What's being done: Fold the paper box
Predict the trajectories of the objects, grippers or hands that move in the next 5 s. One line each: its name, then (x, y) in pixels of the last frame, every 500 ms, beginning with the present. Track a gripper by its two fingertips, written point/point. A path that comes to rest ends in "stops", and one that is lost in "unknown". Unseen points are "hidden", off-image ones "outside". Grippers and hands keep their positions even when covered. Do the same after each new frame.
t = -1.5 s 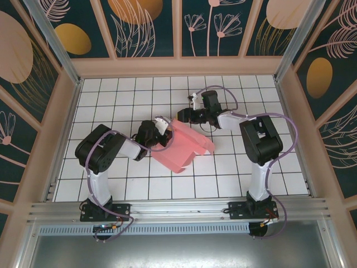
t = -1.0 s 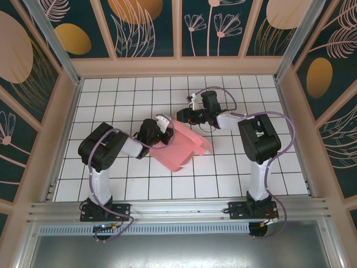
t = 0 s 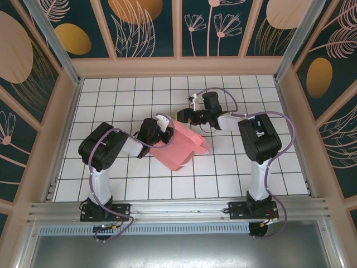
pink paper box: (179, 145) (180, 145) (180, 145) (181, 144) (181, 142) (182, 140) (182, 128) (182, 115) stops
robot's left gripper: (173, 127)/(174, 127) (175, 128)/(176, 128) (176, 127)/(176, 127) (175, 126)/(176, 127) (175, 127)/(176, 127) (175, 125)/(175, 126) (174, 110)/(175, 110) (177, 106)/(178, 106) stops
robot's right gripper: (175, 118)/(181, 119) (177, 119)/(183, 120) (175, 123)/(181, 124) (176, 123)/(181, 124) (177, 122)/(181, 123) (197, 109)/(205, 111) (235, 109)/(241, 113) (209, 112)/(212, 115) (197, 106)/(200, 108) (196, 106)/(198, 107) (195, 107)/(197, 109)

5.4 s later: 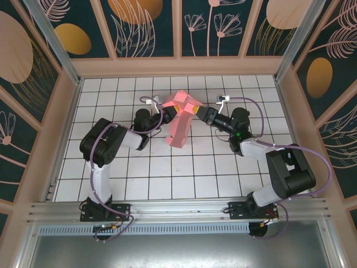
pink paper box: (182, 116) (182, 116) (179, 114) (175, 112) (172, 113) (172, 114) (171, 114) (172, 114) (174, 115) stops
robot's left gripper: (178, 108)/(178, 108) (178, 109)/(178, 109) (175, 107)/(176, 107) (165, 105)/(165, 105) (162, 105)/(162, 105) (161, 105)/(162, 105) (161, 106)/(161, 106) (161, 106)/(161, 106) (164, 108)/(165, 108) (167, 107)/(168, 107) (167, 107)/(168, 107)
robot's right gripper: (194, 108)/(196, 110) (193, 109)/(195, 110) (196, 106)/(202, 106) (188, 89)/(200, 89) (170, 86)/(178, 86) (169, 91)/(174, 91) (170, 92)/(173, 92) (164, 92)/(175, 93) (204, 77)/(213, 79) (194, 95)/(201, 95) (183, 102)/(189, 100)

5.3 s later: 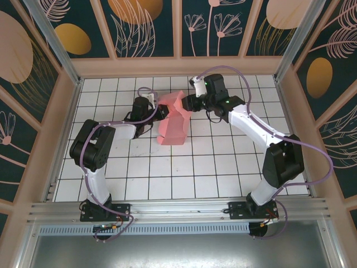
pink paper box: (174, 117) (176, 111) (179, 110) (181, 109) (178, 111) stops
robot's right gripper: (183, 102)/(189, 100) (187, 109)/(201, 106) (194, 114)/(206, 115) (204, 113)/(216, 115) (199, 86)/(209, 84) (186, 97)/(190, 96) (189, 96)/(197, 93) (184, 94)/(191, 91) (182, 96)/(189, 93) (183, 95)/(191, 91) (181, 99)/(189, 95)

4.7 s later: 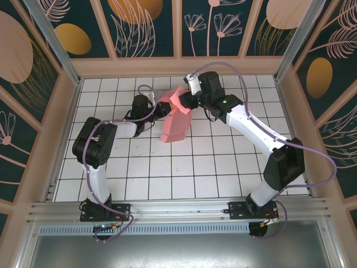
robot's right gripper: (182, 97)/(189, 93) (181, 101)/(189, 96) (183, 100)/(189, 97) (186, 100)/(189, 98) (186, 100)/(188, 98) (186, 99)/(189, 96) (188, 96)/(189, 96) (189, 98)/(191, 95) (190, 96)/(191, 95) (186, 100)/(193, 93) (176, 102)/(189, 91)

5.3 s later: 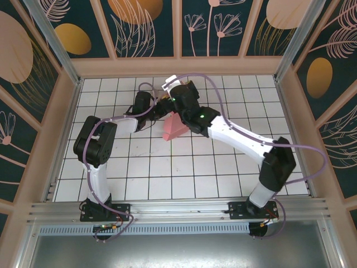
pink paper box: (176, 112) (173, 114) (156, 125) (154, 132) (152, 139) (151, 142) (151, 142) (151, 142) (156, 140) (164, 138) (171, 136)
robot's left gripper: (170, 108)/(171, 108) (162, 106)/(163, 106) (145, 112)/(146, 113) (138, 134)/(139, 135) (139, 136)/(143, 139) (131, 109)/(149, 117) (99, 102)/(120, 93) (95, 150)/(108, 132) (116, 155)/(127, 140) (143, 126)/(156, 114) (165, 119)/(180, 112)
robot's right gripper: (168, 96)/(186, 85) (200, 88)/(218, 86) (209, 98)/(226, 99) (206, 102)/(221, 103) (206, 105)/(221, 106) (204, 106)/(219, 106) (204, 111)/(218, 112) (201, 114)/(215, 115) (201, 113)/(215, 115) (206, 115)/(221, 117) (215, 117)/(229, 119)

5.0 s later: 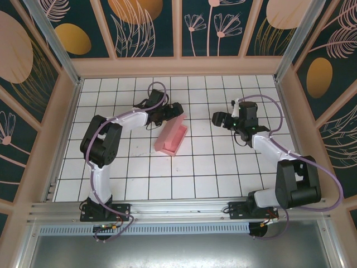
pink paper box: (171, 136) (172, 136) (173, 137) (175, 138) (175, 138) (173, 139) (173, 139) (175, 139) (178, 135) (186, 121) (192, 117)
robot's left gripper: (165, 119)/(180, 112) (176, 119)/(189, 112) (182, 108)/(195, 104) (147, 106)/(165, 105) (138, 114)/(157, 112) (140, 117)/(159, 116) (142, 118)/(160, 117) (142, 118)/(161, 117) (142, 118)/(161, 117) (144, 113)/(162, 114) (159, 101)/(171, 106)
robot's right gripper: (215, 117)/(229, 119) (213, 118)/(227, 120) (211, 117)/(224, 116) (193, 132)/(202, 119) (188, 124)/(191, 117) (188, 127)/(189, 123) (187, 125)/(188, 121) (186, 122)/(186, 122) (189, 119)/(189, 119) (203, 109)/(203, 109) (210, 110)/(210, 110)

